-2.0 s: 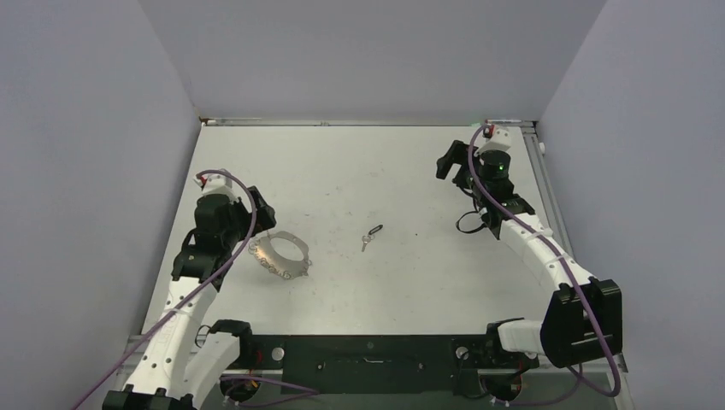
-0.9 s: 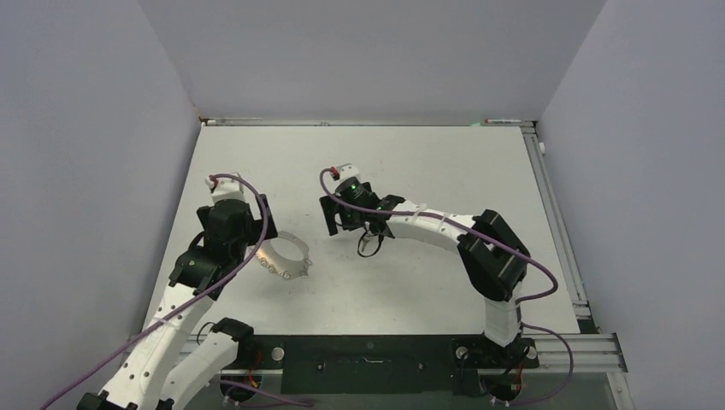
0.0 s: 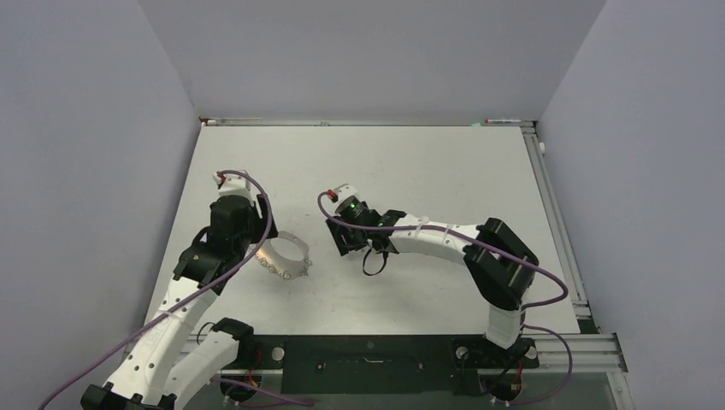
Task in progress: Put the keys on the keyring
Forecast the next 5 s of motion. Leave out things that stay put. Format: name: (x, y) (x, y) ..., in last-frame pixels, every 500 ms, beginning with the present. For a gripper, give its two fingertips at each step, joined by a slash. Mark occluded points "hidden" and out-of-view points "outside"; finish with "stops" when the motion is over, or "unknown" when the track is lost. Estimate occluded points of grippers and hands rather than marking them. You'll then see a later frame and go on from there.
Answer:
robot's left gripper: (244, 222)/(270, 218) (268, 229)/(285, 229) (265, 229)/(280, 228) (222, 217)/(238, 212) (224, 219)/(241, 214) stops
robot's right gripper: (341, 244)/(359, 234) (368, 240)/(385, 234) (346, 240)/(361, 232) (282, 234)/(294, 228) (261, 237)/(271, 232) (258, 237)/(269, 233) (260, 240)/(270, 235) (259, 239)/(270, 234) (259, 238)/(268, 234) (259, 237)/(266, 234) (266, 238)/(268, 237)

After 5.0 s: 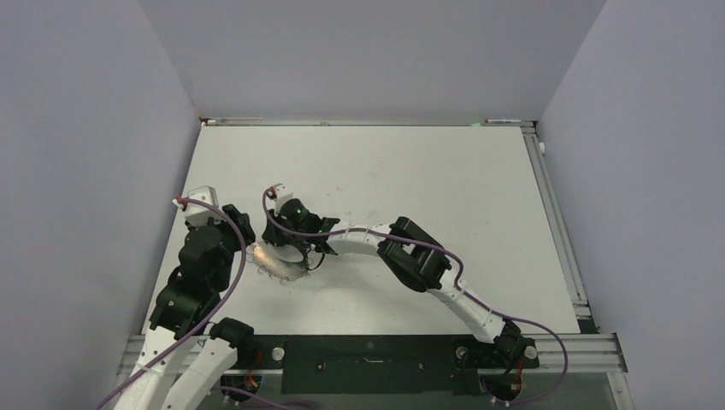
metal keyring plate with small rings: (280, 256) (302, 251) (321, 247) (339, 257) (357, 267) (355, 274) (358, 270) (359, 271) (355, 271) (351, 272) (346, 266)
robot's left gripper: (227, 219)/(245, 214) (257, 215)/(277, 218) (299, 219)/(312, 232) (333, 235)/(336, 250) (346, 244)/(347, 254) (353, 249)/(353, 256) (352, 251)/(353, 260) (351, 253)/(351, 260) (351, 256)/(351, 259) (347, 259)/(347, 261) (339, 252)/(339, 255)
robot's right gripper: (264, 238)/(267, 236) (292, 228)/(294, 226) (325, 229)/(327, 225) (349, 246)/(350, 242) (353, 256)/(354, 252) (352, 255)/(353, 251) (352, 257)/(352, 253) (351, 258)/(351, 254) (348, 258)/(349, 254) (345, 260)/(349, 229) (357, 249)/(360, 229)

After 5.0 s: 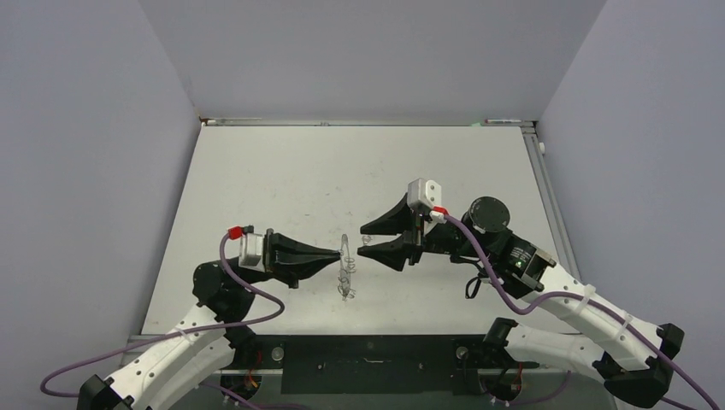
metal keyring plate with small rings: (346, 266) (341, 261) (343, 259) (346, 260) (348, 261) (348, 262) (340, 266) (340, 267) (355, 265) (360, 268) (359, 274)
robot's left gripper: (339, 252)/(340, 255) (333, 246)/(334, 249) (334, 245)/(334, 248) (334, 244)/(335, 247) (335, 245)/(335, 248) (337, 244)/(337, 247) (336, 237)/(340, 254) (322, 234)/(328, 255) (338, 243)/(340, 255) (350, 249)/(351, 258) (357, 257)/(357, 259)
robot's right gripper: (358, 249)/(360, 229) (347, 251)/(347, 237) (336, 251)/(336, 242) (335, 248)/(335, 244) (335, 250)/(335, 240) (335, 247)/(335, 242) (338, 252)/(338, 247) (346, 256)/(347, 252) (354, 253)/(354, 248) (357, 255)/(358, 251) (357, 259)/(358, 255)

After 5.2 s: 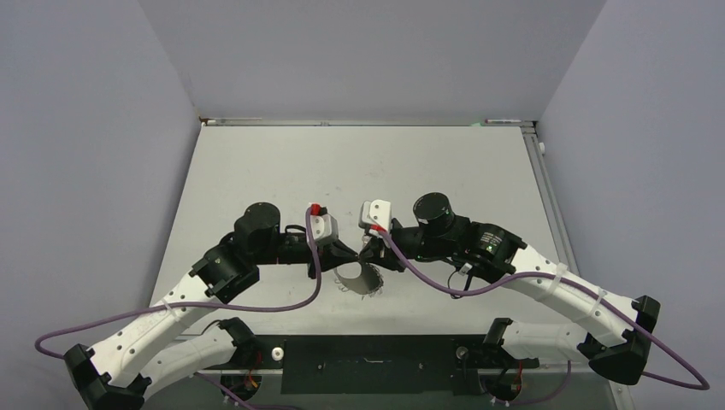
metal keyring plate with small rings: (359, 276) (362, 262) (361, 253) (360, 255) (360, 255) (360, 255) (359, 256) (353, 267) (346, 277) stops
robot's left gripper: (358, 255)/(359, 258) (358, 244)/(358, 246) (356, 238)/(357, 240) (355, 236)/(356, 239) (356, 236)/(357, 238) (362, 228)/(363, 230) (368, 227)/(369, 229) (359, 240)/(360, 243) (348, 251)/(349, 254) (344, 252)/(345, 255) (342, 253)/(343, 256)
robot's right gripper: (359, 259)/(359, 254) (367, 258)/(376, 229) (363, 261)/(370, 239) (363, 256)/(366, 246) (364, 254)/(366, 248) (365, 248)/(367, 243) (362, 258)/(373, 229) (381, 245)/(388, 218) (368, 252)/(370, 232) (355, 260)/(355, 246) (353, 253)/(354, 240)

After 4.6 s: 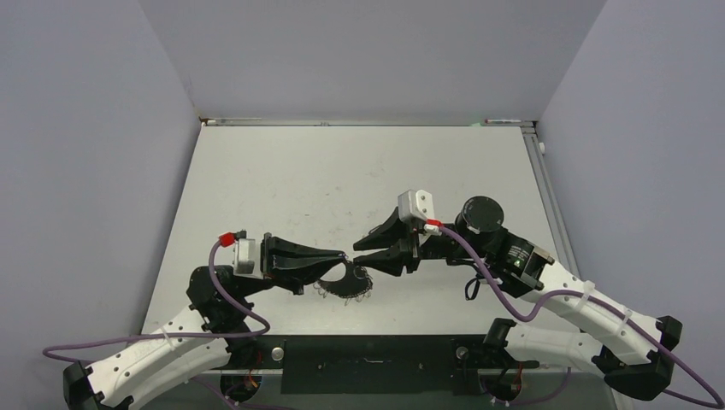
metal keyring plate with small rings: (343, 279) (344, 279) (344, 276) (343, 270) (342, 267) (340, 264) (341, 265) (350, 304) (349, 341) (348, 350) (348, 350)
robot's left gripper: (344, 252)/(344, 255) (343, 253)/(343, 256) (344, 252)/(345, 255) (345, 251)/(345, 254) (343, 246)/(343, 249) (343, 243)/(344, 246) (344, 242)/(344, 245) (343, 242)/(346, 253) (333, 223)/(344, 245) (304, 236)/(333, 248) (271, 238)/(308, 247)
robot's right gripper: (353, 260)/(353, 246) (353, 251)/(354, 239) (351, 258)/(350, 247) (347, 257)/(347, 248) (345, 255)/(344, 247) (340, 256)/(339, 246) (340, 254)/(340, 250) (345, 258)/(345, 254) (355, 241)/(357, 235) (363, 297)/(382, 275) (350, 338)/(373, 314)

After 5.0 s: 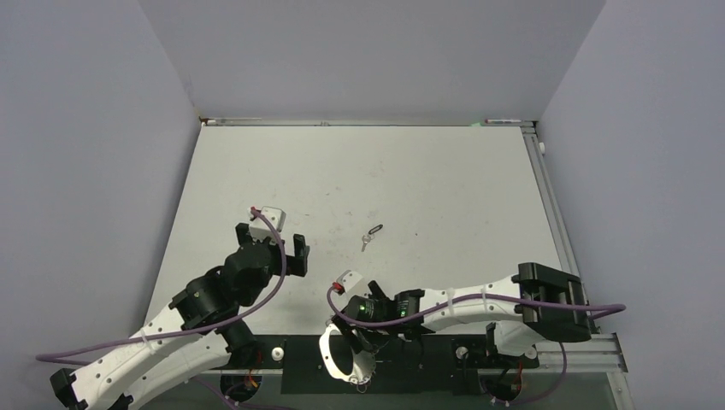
metal keyring plate with small rings: (348, 350) (346, 346) (344, 311) (349, 291) (350, 291) (350, 291) (350, 291) (350, 292) (346, 285) (352, 265) (361, 280)
robot's left gripper: (270, 238)/(308, 247) (264, 236)/(302, 243) (263, 232)/(301, 238) (271, 232)/(308, 239) (278, 227)/(311, 235) (281, 228)/(313, 237) (281, 228)/(312, 237) (282, 228)/(312, 237) (301, 226)/(324, 243) (327, 245)/(333, 262) (340, 259)/(341, 270)
robot's right gripper: (350, 338)/(373, 314) (340, 328)/(358, 312) (344, 286)/(358, 274) (346, 266)/(367, 248) (375, 274)/(392, 264) (367, 274)/(380, 267) (369, 279)/(378, 273) (372, 278)/(374, 276) (366, 269)/(368, 267) (355, 253)/(356, 249) (353, 270)/(353, 266)

